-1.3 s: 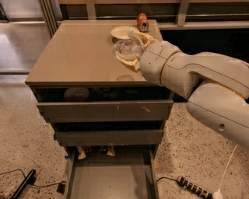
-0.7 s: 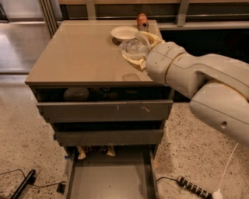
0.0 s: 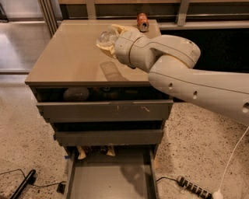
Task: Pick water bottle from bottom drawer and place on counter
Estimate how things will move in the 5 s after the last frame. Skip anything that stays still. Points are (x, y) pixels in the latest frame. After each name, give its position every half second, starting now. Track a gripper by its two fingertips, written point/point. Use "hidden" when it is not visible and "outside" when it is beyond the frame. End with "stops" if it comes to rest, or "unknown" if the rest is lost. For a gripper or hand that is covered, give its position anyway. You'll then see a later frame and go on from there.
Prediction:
clear plastic water bottle: (107, 40) (106, 41) (96, 44) (97, 46) (96, 47) (96, 51) (97, 47) (95, 46) (93, 45) (91, 45) (89, 47)
robot gripper: (97, 43)/(109, 28) (96, 45)/(108, 30) (86, 50)/(98, 31) (88, 53)/(98, 33) (86, 54)/(96, 35) (86, 54)/(96, 39) (87, 51)/(98, 35) (85, 50)/(97, 35) (84, 48)/(96, 35) (82, 48)/(93, 35) (80, 50)/(92, 36)

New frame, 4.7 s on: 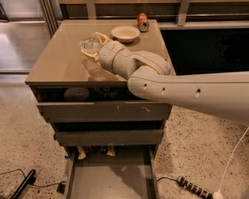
clear plastic water bottle: (90, 45) (89, 48) (87, 50) (86, 54) (84, 59) (83, 63) (79, 63) (73, 64) (71, 64) stops
robot gripper: (81, 48)/(93, 35) (80, 51)/(91, 37) (79, 53)/(90, 39) (78, 57)/(89, 43) (77, 64)/(88, 50) (77, 68)/(88, 55) (74, 68)/(84, 55) (69, 68)/(79, 56) (67, 68)/(77, 56) stops

